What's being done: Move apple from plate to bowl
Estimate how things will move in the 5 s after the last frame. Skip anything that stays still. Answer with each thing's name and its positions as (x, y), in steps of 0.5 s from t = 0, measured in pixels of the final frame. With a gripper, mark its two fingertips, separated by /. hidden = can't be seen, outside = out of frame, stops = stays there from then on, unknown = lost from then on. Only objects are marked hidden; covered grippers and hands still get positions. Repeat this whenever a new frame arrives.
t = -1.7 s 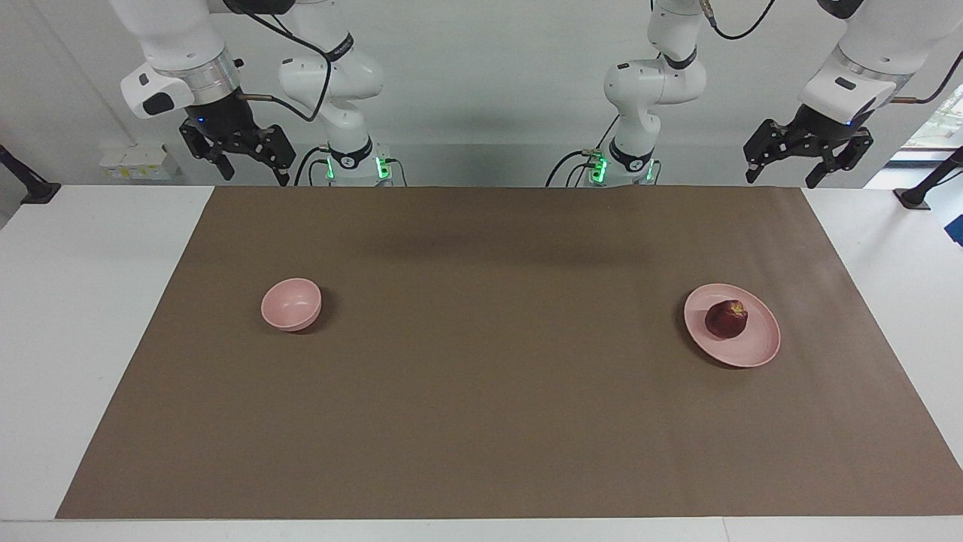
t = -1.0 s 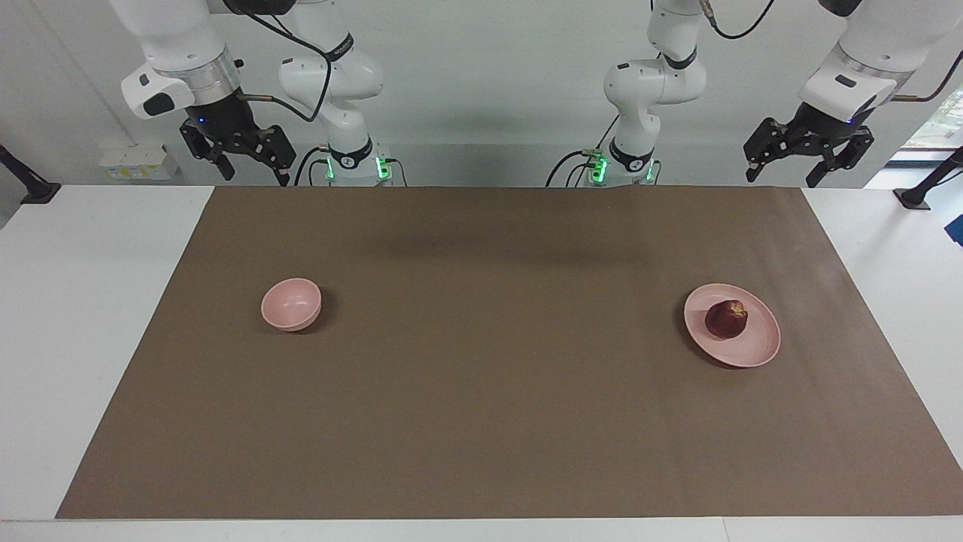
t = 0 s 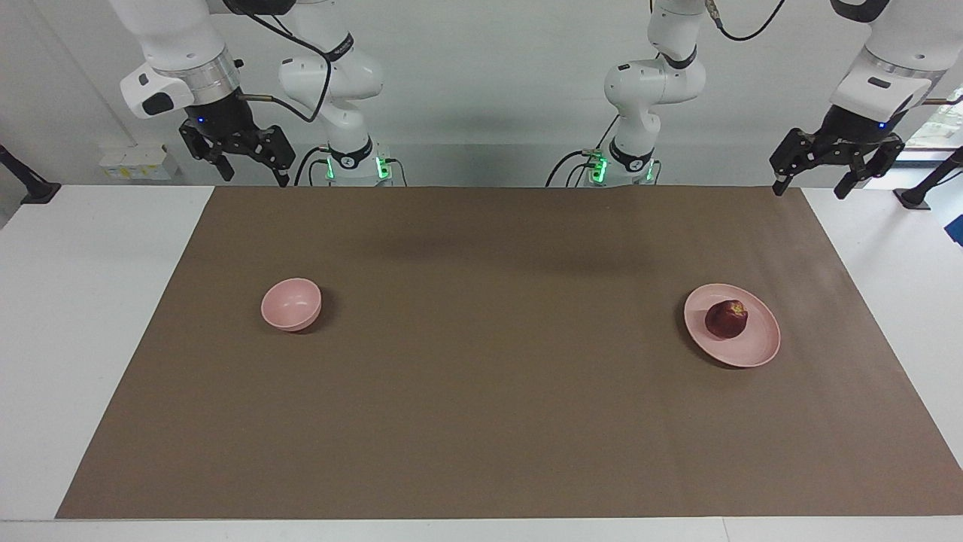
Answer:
dark red apple: (727, 319) (727, 319) (727, 319) (727, 319) (729, 320) (736, 320) (740, 314) (706, 298) (658, 284) (610, 261) (571, 255)
robot's left gripper: (781, 191)/(838, 194) (782, 235)/(836, 238) (752, 273)/(801, 280) (727, 307)/(772, 315) (715, 314)/(757, 322) (719, 317)/(749, 323) (733, 307)/(764, 314) (698, 290)/(722, 301) (656, 275)/(673, 290) (609, 247)/(623, 267) (572, 242)/(587, 262)
robot's right gripper: (232, 177)/(283, 183) (232, 177)/(283, 183) (232, 178)/(283, 184) (232, 178)/(283, 184) (232, 178)/(283, 184) (233, 180)/(284, 185) (232, 181)/(283, 186) (234, 182)/(285, 187) (295, 182)/(340, 185) (430, 214)/(453, 234) (502, 234)/(506, 269)

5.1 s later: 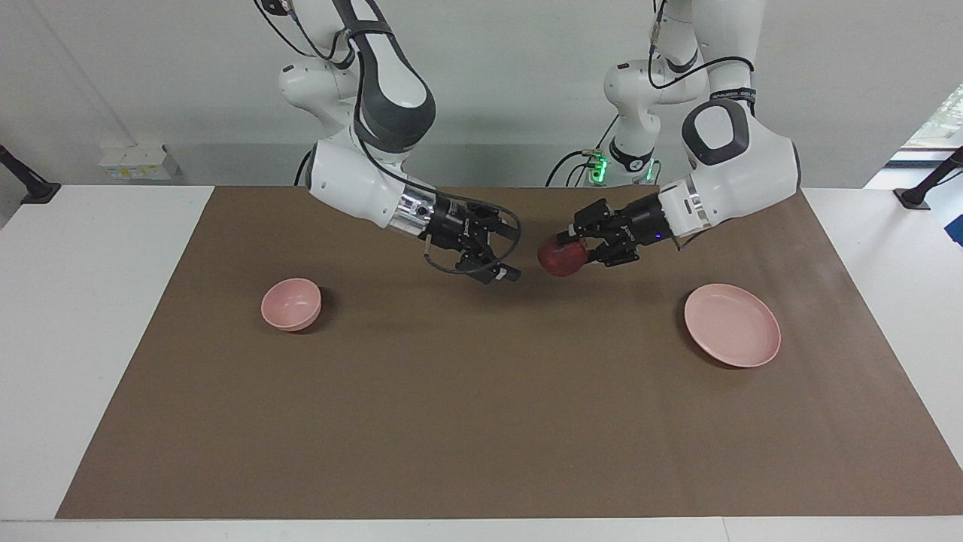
dark red apple: (561, 256) (547, 265) (534, 262) (533, 263) (524, 266) (496, 276) (418, 290) (330, 290) (288, 285) (292, 298) (297, 304)
robot's left gripper: (559, 243)/(575, 262) (541, 252)/(559, 269) (526, 250)/(544, 266) (525, 250)/(544, 266) (511, 254)/(546, 276) (514, 258)/(550, 279) (550, 275)/(592, 290) (612, 293)/(658, 302) (638, 296)/(685, 302) (675, 275)/(727, 280) (714, 230)/(771, 232)
robot's right gripper: (517, 237)/(518, 274) (527, 242)/(526, 280) (536, 247)/(536, 276) (536, 248)/(537, 275) (528, 253)/(532, 275) (498, 268)/(503, 287) (420, 293)/(436, 306) (312, 293)/(336, 298) (279, 287)/(305, 291) (281, 295)/(306, 300) (268, 291)/(307, 297)

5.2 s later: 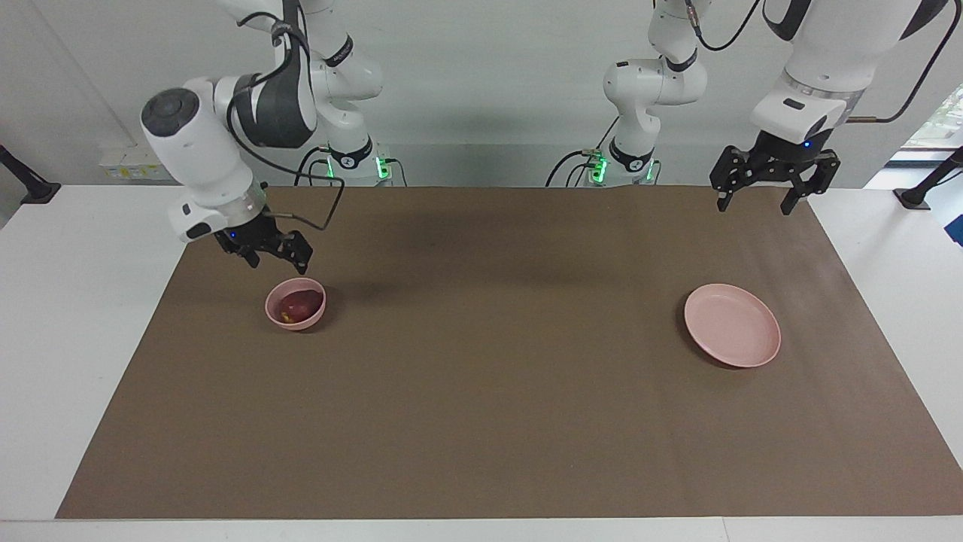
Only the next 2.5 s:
robot's left gripper: (725, 208)/(784, 210) (728, 189)/(787, 192) stops
robot's right gripper: (258, 264)/(302, 270) (212, 166)/(264, 174) stops

